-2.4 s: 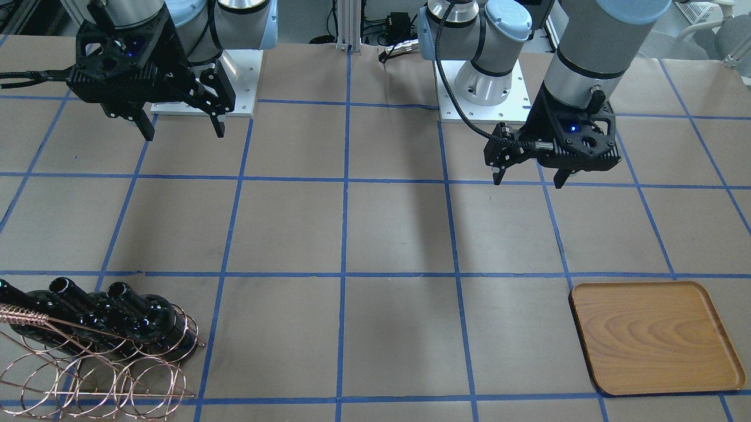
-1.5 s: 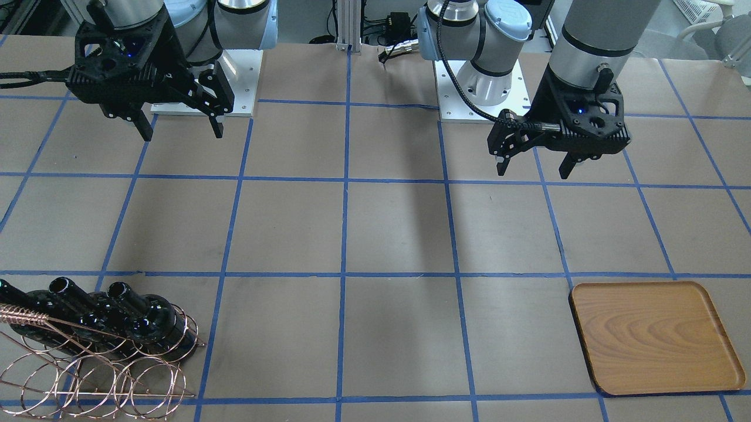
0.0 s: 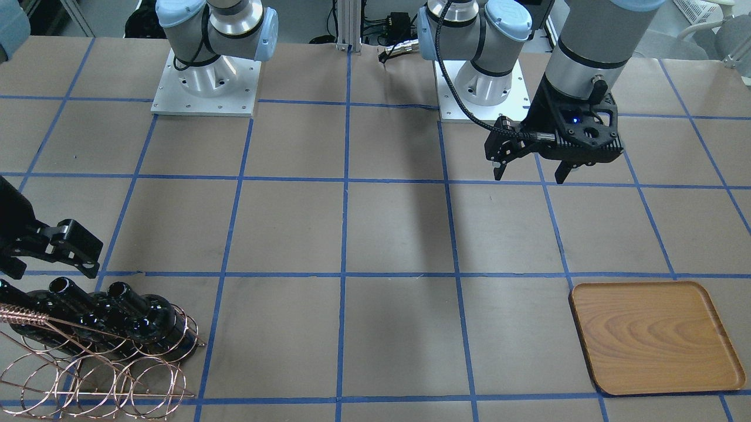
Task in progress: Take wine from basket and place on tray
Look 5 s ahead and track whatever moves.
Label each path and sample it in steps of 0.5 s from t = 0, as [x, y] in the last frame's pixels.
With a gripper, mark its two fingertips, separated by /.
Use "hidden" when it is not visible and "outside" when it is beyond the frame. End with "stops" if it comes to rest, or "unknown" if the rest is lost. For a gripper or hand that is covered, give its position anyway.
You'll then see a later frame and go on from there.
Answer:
dark wine bottle: [96, 318] [96, 318] [96, 318] [96, 318] [88, 313] [73, 303] [133, 256] [194, 208] [250, 173] [291, 180] [331, 187]
robot's left gripper: [554, 180]/[498, 177] [554, 181]/[498, 178] [554, 181]/[498, 178] [553, 182]/[497, 179] [552, 183]/[497, 180] [552, 183]/[497, 180] [553, 183]/[498, 180] [558, 181]/[502, 178] [578, 181]/[522, 180] [622, 183]/[565, 183] [636, 185]/[579, 185]
robot's right gripper: [91, 270]/[22, 270] [90, 291]/[27, 291] [99, 295]/[43, 295] [97, 298]/[52, 299] [80, 299]/[58, 299] [45, 272]/[19, 272] [54, 175]/[27, 173] [154, 133]/[133, 131] [256, 144]/[237, 140] [324, 153]/[306, 149] [353, 159]/[336, 155]

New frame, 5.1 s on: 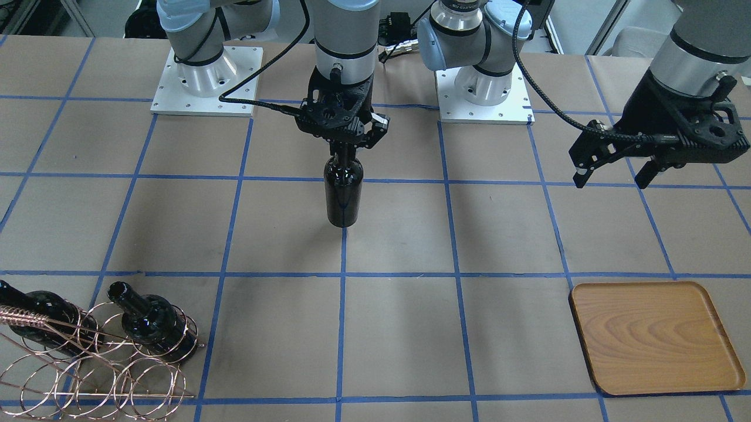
dark wine bottle: [343, 189] [367, 191] [383, 193] [379, 195] [376, 196] [375, 199] stops
robot's left gripper: [638, 185]/[581, 185] [646, 185]/[590, 184] [645, 186]/[589, 185] [643, 186]/[586, 184] [640, 186]/[584, 184] [639, 187]/[583, 185] [639, 187]/[583, 185] [636, 187]/[580, 185] [596, 185]/[540, 183] [521, 170]/[465, 168] [436, 147]/[381, 142]
robot's right gripper: [357, 160]/[340, 156] [372, 157]/[356, 153] [396, 165]/[379, 161] [384, 168]/[368, 164] [384, 168]/[367, 164] [386, 171]/[369, 167] [396, 172]/[363, 165] [391, 169]/[340, 161] [294, 166]/[233, 164] [233, 149]/[167, 150] [231, 142]/[164, 143]

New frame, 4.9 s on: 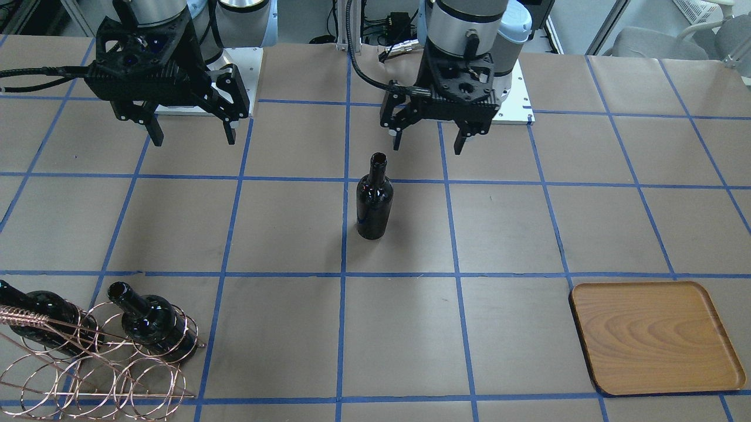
dark wine bottle: [374, 203] [374, 203] [374, 203] [374, 203] [374, 203] [374, 203] [375, 202] [382, 202] [458, 239] [536, 271] [618, 294]
robot's left gripper: [454, 152]/[399, 148] [409, 150]/[357, 144] [401, 175]/[353, 169] [399, 186]/[356, 180] [396, 180]/[367, 176] [395, 176]/[367, 173] [392, 178]/[366, 175] [392, 177]/[375, 175] [448, 202]/[429, 199] [589, 244]/[568, 241] [706, 272]/[684, 270]
robot's right gripper: [231, 144]/[164, 144] [237, 139]/[171, 139] [234, 135]/[168, 134] [228, 131]/[160, 130] stops

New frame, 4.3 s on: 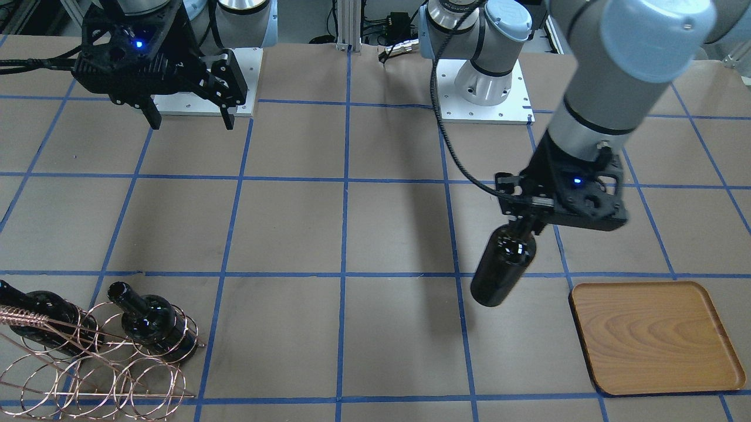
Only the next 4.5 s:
dark wine bottle: [505, 263] [587, 285] [669, 308] [689, 320] stops
robot's left gripper: [531, 229]/[511, 226] [675, 263]/[653, 260] [731, 286]/[709, 283] [736, 300]/[716, 298] [733, 300]/[714, 298] [737, 298]/[712, 296] outside/[704, 266] [697, 231]/[637, 230] [576, 183]/[514, 182] [535, 159]/[475, 155]

